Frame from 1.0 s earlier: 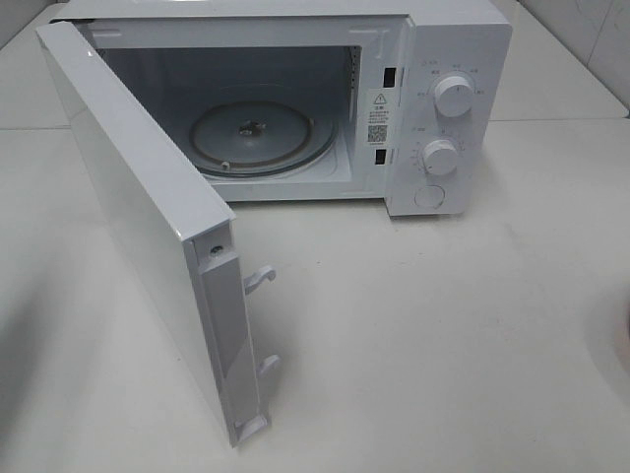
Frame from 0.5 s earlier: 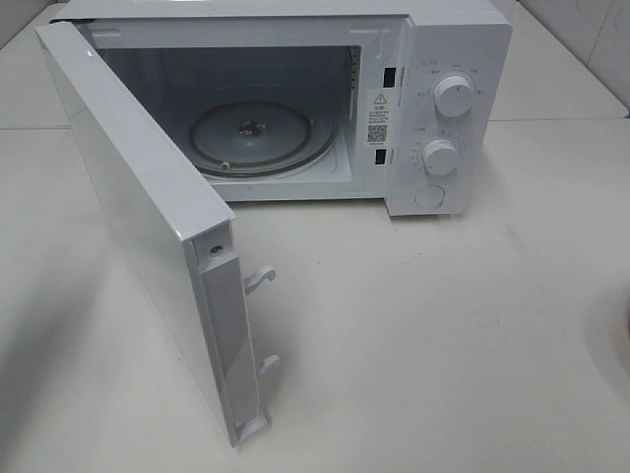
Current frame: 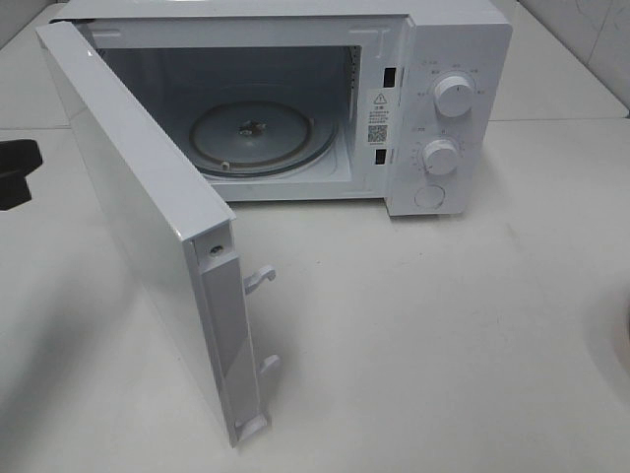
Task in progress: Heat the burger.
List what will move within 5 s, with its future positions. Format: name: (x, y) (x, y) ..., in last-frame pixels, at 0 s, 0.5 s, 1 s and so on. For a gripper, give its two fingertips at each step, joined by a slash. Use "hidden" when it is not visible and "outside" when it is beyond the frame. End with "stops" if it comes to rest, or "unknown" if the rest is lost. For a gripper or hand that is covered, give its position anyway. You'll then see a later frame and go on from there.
white microwave door: (153, 215) (190, 186) (237, 142) (239, 132) (239, 130) (238, 127) stops
black robot gripper: (39, 153)/(30, 191) (144, 148)/(142, 182) (237, 126)/(243, 155) (288, 109)/(301, 135) (321, 101)/(338, 124) (356, 99)/(376, 122) (384, 96)/(409, 118) (391, 93)/(418, 113) (366, 132)/(377, 149) (315, 170)/(310, 187) (213, 169)/(207, 185)

